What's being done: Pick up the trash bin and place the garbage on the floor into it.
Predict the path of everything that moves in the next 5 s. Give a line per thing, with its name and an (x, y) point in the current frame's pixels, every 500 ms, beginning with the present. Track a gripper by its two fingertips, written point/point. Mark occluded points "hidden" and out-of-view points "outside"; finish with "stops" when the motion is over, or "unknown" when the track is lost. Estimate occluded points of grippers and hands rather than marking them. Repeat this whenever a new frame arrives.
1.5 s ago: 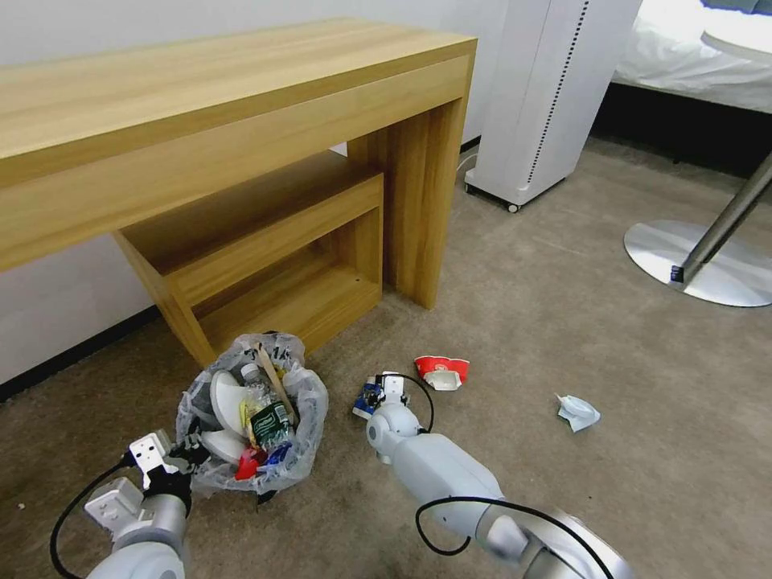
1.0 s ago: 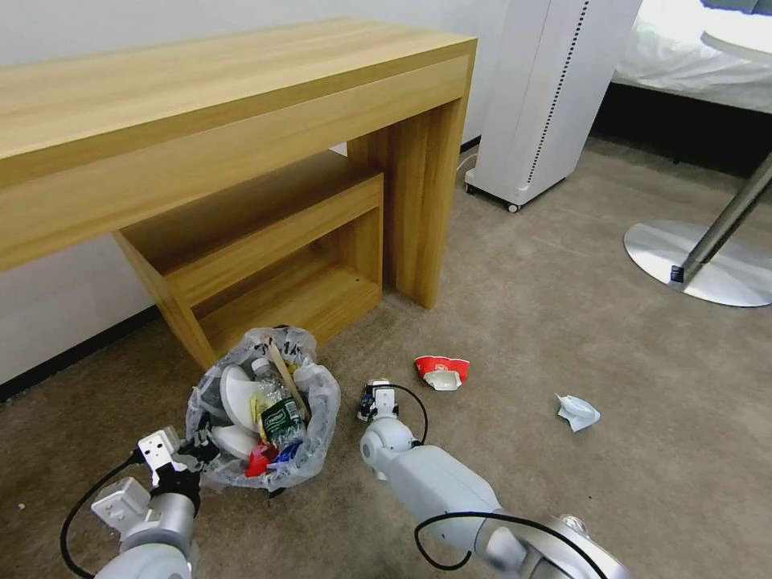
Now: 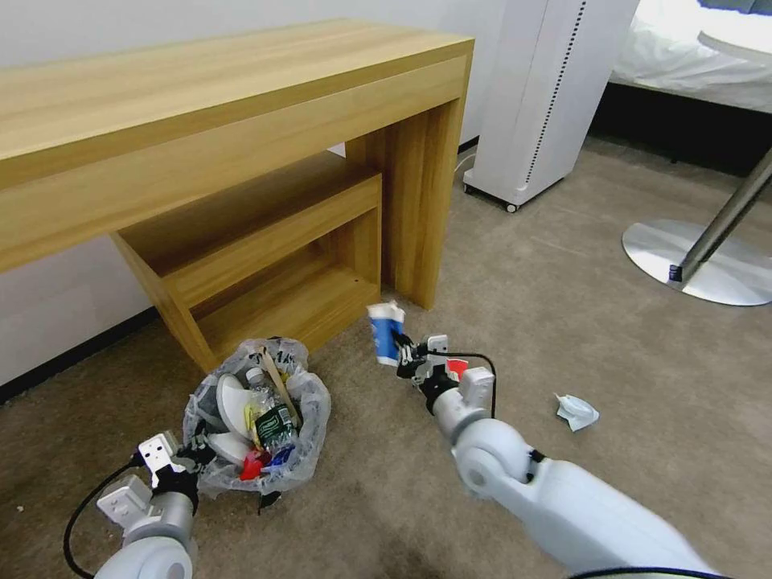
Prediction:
blue paper cup: (387, 333) (315, 372) (244, 412) (223, 426) (230, 429) (235, 432) (238, 434) (236, 433) (239, 430) stops
robot's right gripper: (394, 332)/(394, 332) (296, 351)/(295, 351) (260, 406)/(259, 406) (227, 419)/(227, 420) (239, 423)/(239, 424) (250, 417)/(233, 426) (259, 363)/(209, 385) (358, 234)/(306, 238) (493, 182)/(444, 182) (563, 206)/(513, 200) (566, 347)/(520, 331)

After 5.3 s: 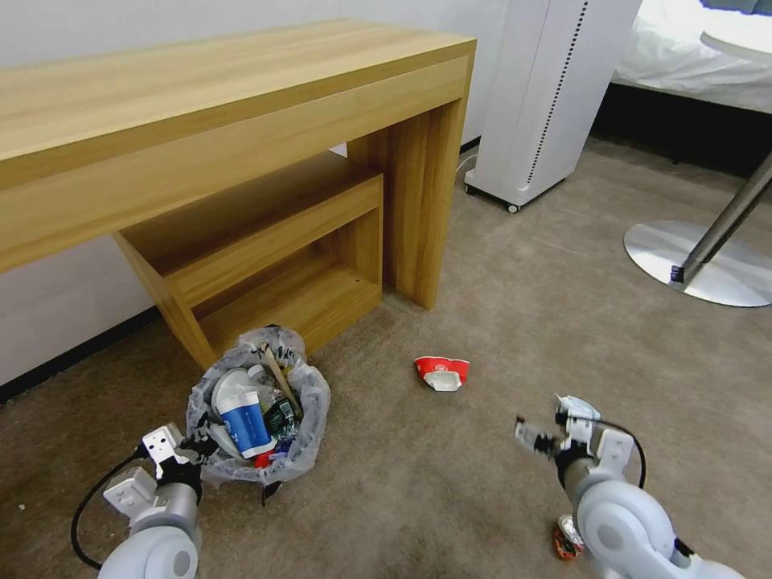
trash bin with plastic liner: (258, 408) (261, 409) (263, 408) (260, 408) (259, 405) (261, 404) (263, 404) (264, 403) (278, 400) (279, 401) (271, 406)
blue paper cup: (246, 425) (250, 425) (251, 426) (249, 424) (248, 421) (249, 422) (251, 422) (253, 420) (268, 416) (268, 418) (261, 423)
crushed orange can: (572, 537) (572, 537) (572, 537) (572, 537) (572, 537) (569, 534) (558, 511) (511, 418) (419, 363) (349, 362) (317, 383)
robot's left gripper: (206, 416)/(206, 416) (209, 418)/(209, 418) (215, 417)/(215, 417) (208, 416)/(208, 416) (208, 413)/(208, 413) (209, 413)/(209, 413) (209, 413)/(210, 413) (210, 412)/(210, 412) (229, 406)/(229, 406) (234, 406)/(234, 406) (218, 412)/(219, 412)
robot's right gripper: (568, 429)/(518, 413) (600, 498)/(542, 480) (614, 533)/(556, 517) (617, 540)/(560, 529) (603, 542)/(553, 534) (592, 540)/(567, 536) (579, 519)/(564, 517) (530, 393)/(516, 394) (433, 324)/(420, 330) (364, 339)/(351, 341) (330, 376)/(317, 379)

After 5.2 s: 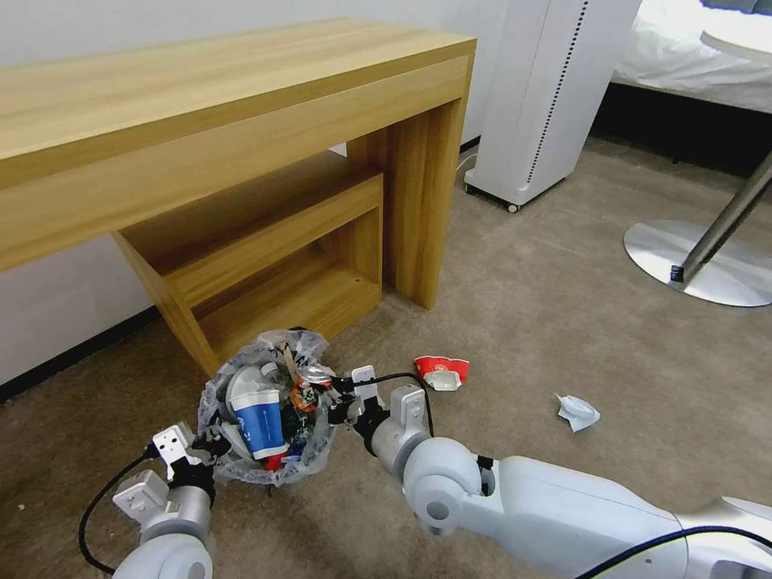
trash bin with plastic liner: (268, 408) (265, 409) (264, 410) (264, 411) (266, 413) (268, 415) (269, 423) (269, 440) (269, 456) stops
blue paper cup: (259, 425) (258, 425) (260, 426) (265, 426) (267, 428) (268, 431) (270, 438) (271, 452) (270, 463) stops
crushed orange can: (311, 388) (296, 391) (286, 396) (277, 403) (282, 429) (282, 455) (279, 463) (275, 479) (271, 493) stops
crushed red paper container: (442, 373) (442, 373) (442, 373) (442, 373) (442, 373) (442, 373) (442, 373) (442, 373) (441, 373) (439, 373) (414, 370)
light blue face mask: (578, 413) (578, 413) (578, 413) (578, 413) (578, 413) (578, 413) (578, 413) (578, 413) hidden (574, 411) (547, 398)
robot's left gripper: (217, 413)/(217, 412) (214, 415)/(215, 415) (214, 416)/(214, 416) (213, 416)/(213, 416) (217, 419)/(217, 419) (218, 421)/(218, 421) (213, 427)/(213, 427) (217, 441)/(218, 441) (213, 447)/(213, 447) (221, 445)/(222, 445) (219, 446)/(220, 446)
robot's right gripper: (325, 378)/(312, 382) (316, 378)/(302, 382) (308, 386)/(294, 390) (288, 395)/(274, 400) (313, 380)/(272, 391) (315, 377)/(263, 392) (316, 331)/(264, 340) (392, 269)/(344, 270) (517, 250)/(467, 242) (636, 289)/(570, 283) (646, 308)/(580, 298)

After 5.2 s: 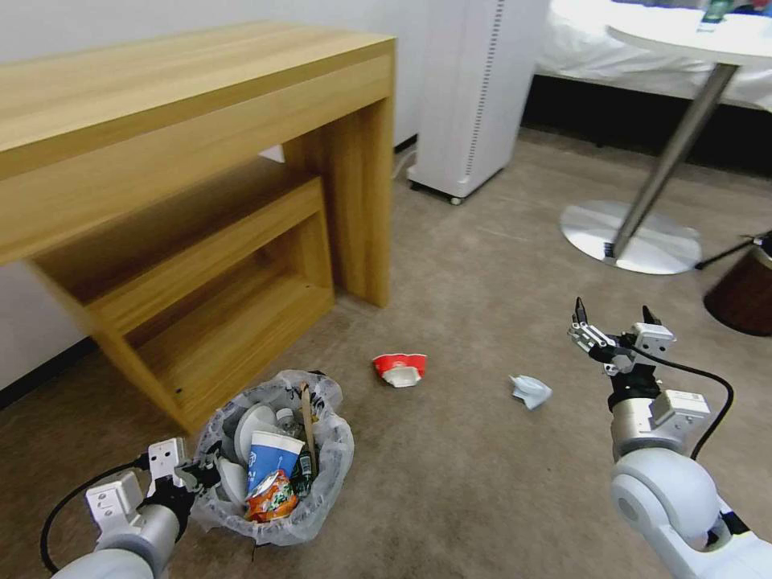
trash bin with plastic liner: (273, 458) (265, 458) (262, 459) (262, 458) (263, 456) (264, 454) (266, 451) (287, 443) stops
blue paper cup: (274, 464) (266, 465) (263, 466) (264, 465) (265, 463) (265, 462) (266, 460) (287, 454) stops
crushed orange can: (271, 497) (265, 497) (262, 497) (263, 496) (264, 493) (265, 491) (266, 487) (288, 478) stops
crushed red paper container: (399, 369) (387, 369) (382, 377) (382, 403) (382, 429) (384, 452) stops
light blue face mask: (531, 391) (517, 386) (514, 392) (522, 421) (532, 450) (540, 476) (539, 474) (539, 474) hidden hidden (539, 474)
robot's left gripper: (219, 445)/(219, 445) (211, 447)/(211, 447) (207, 449)/(208, 449) (208, 448)/(209, 448) (210, 446)/(210, 446) (211, 446)/(211, 446) (213, 446)/(213, 446) (236, 437)/(236, 437) (237, 445)/(237, 445) stops
robot's right gripper: (647, 310)/(581, 300) (639, 313)/(574, 304) (632, 314)/(569, 306) (626, 315)/(563, 307) (620, 314)/(558, 307) (604, 322)/(544, 315) (536, 364)/(487, 353) (523, 376)/(484, 403) (446, 377)/(428, 417) (424, 407)/(409, 449) (418, 415)/(402, 455)

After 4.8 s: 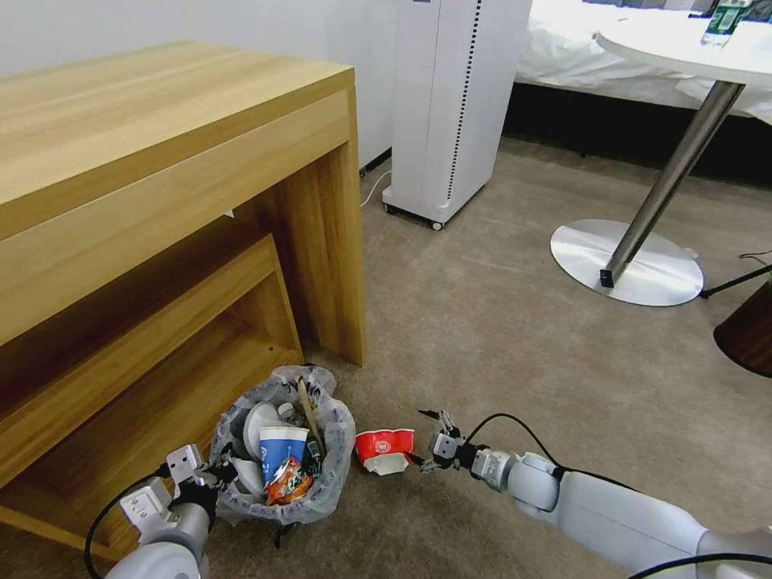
trash bin with plastic liner: (283, 446) (283, 441) (287, 439) (288, 434) stops
blue paper cup: (282, 457) (283, 454) (285, 452) (287, 447) (289, 445) (291, 446) (292, 446) (296, 446) (295, 444) (291, 445) (289, 449)
crushed orange can: (287, 482) (289, 478) (291, 476) (293, 471) (295, 469) (297, 469) (299, 469) (302, 469) (302, 467) (299, 469) (299, 473)
crushed red paper container: (384, 451) (380, 451) (380, 451) (380, 451) (380, 436) (379, 411) (379, 386) (345, 380) (283, 409) (293, 424) (297, 432)
robot's left gripper: (231, 447)/(231, 447) (232, 443)/(232, 443) (234, 440)/(235, 440) (235, 437)/(236, 437) stops
robot's right gripper: (420, 412)/(405, 452) (408, 420)/(393, 461) (396, 424)/(380, 465) (381, 433)/(369, 465) (376, 446)/(371, 457) (383, 443)/(382, 447) (393, 400)/(393, 400) (350, 391)/(350, 391) (276, 416)/(276, 417) (296, 432)/(296, 432) (300, 414)/(289, 437)

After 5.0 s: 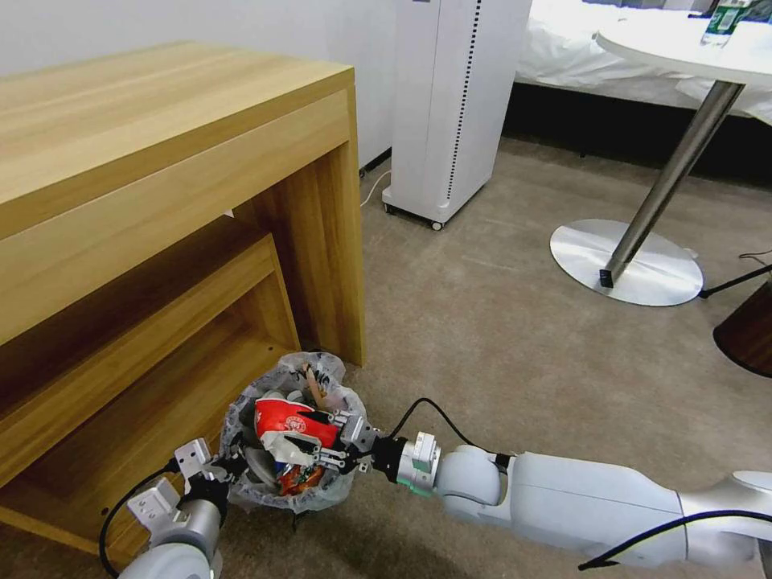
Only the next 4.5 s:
robot's right gripper: (300, 414)/(289, 437) (343, 322)/(306, 364) (482, 325)/(434, 332) (549, 438)/(498, 443) (603, 483)/(556, 499) (570, 464)/(533, 491) (579, 470)/(542, 495) (571, 469)/(534, 492) (561, 469)/(532, 487) (547, 475)/(538, 480)

